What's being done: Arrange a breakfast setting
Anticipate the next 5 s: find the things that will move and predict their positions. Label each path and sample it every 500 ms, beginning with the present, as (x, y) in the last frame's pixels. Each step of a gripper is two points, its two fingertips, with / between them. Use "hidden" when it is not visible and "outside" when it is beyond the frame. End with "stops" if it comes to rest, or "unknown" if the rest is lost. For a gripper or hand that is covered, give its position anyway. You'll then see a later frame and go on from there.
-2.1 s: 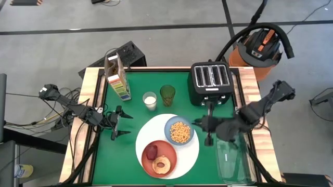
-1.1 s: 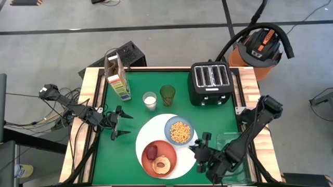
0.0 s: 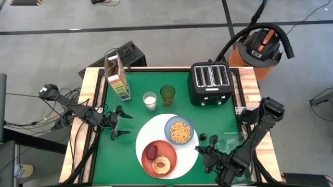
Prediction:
spoon with blue handle: (200, 144) (199, 147) (198, 150) (197, 150) (197, 145) (196, 140) (195, 142) stops
robot's right gripper: (195, 148)/(195, 147) (194, 146)/(194, 145) (190, 150)/(190, 149) (188, 153)/(188, 152) (190, 158)/(189, 157) (189, 149)/(188, 148) (188, 151)/(187, 150) (188, 152)/(187, 150) (185, 156)/(185, 155) (182, 159)/(183, 159) (184, 153)/(184, 153)

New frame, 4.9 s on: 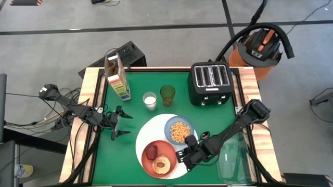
spoon with blue handle: (196, 142) (195, 145) (195, 145) (195, 145) (196, 144) (196, 144) (197, 144) (199, 147) stops
robot's right gripper: (184, 154)/(184, 154) (187, 147)/(187, 147) (187, 146)/(187, 146) (187, 150)/(187, 150) (191, 153)/(191, 153) (191, 153)/(191, 153) (194, 153)/(194, 153) (196, 157)/(196, 157) (200, 153)/(200, 153) (203, 149)/(203, 149) (206, 151)/(206, 151)

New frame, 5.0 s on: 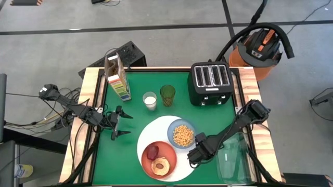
robot's right gripper: (206, 151)/(206, 151) (206, 152)/(206, 152) (203, 153)/(203, 153) (202, 151)/(202, 150) (207, 146)/(207, 146) (184, 141)/(184, 141) (199, 118)/(199, 118) (209, 127)/(209, 127) (211, 133)/(211, 133) (214, 137)/(214, 137) (212, 137)/(212, 137)

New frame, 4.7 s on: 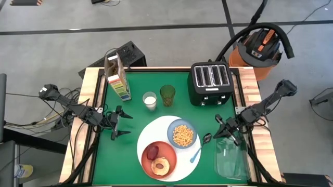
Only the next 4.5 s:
robot's left gripper: (133, 119)/(131, 132) (133, 119)/(131, 132) (133, 119)/(131, 132) (133, 118)/(131, 131) (133, 111)/(134, 123) stops
robot's right gripper: (214, 138)/(214, 137) (212, 138)/(212, 137) (212, 137)/(212, 137) (213, 131)/(213, 130) (209, 114)/(209, 114) stops

